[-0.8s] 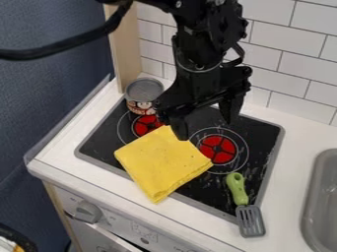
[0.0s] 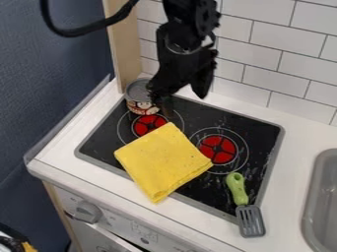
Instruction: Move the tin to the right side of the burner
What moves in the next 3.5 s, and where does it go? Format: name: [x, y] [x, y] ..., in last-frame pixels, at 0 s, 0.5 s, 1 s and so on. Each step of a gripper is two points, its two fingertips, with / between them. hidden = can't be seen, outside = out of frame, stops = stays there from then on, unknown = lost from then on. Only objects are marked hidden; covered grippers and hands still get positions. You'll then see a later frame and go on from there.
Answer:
tin can: [145, 96] [145, 96] [145, 96] [145, 96] [145, 97] [146, 100] [166, 112] [204, 125]
yellow cloth: [163, 161] [163, 161] [163, 161] [163, 161] [163, 161] [163, 161] [164, 164] [168, 170]
black robot gripper: [169, 117]/[202, 98] [155, 105]/[184, 87] [141, 93]/[165, 76] [127, 81]/[146, 65] [122, 90]/[141, 74] [121, 105]/[142, 90] [142, 122]/[161, 105] [177, 133]/[196, 116]

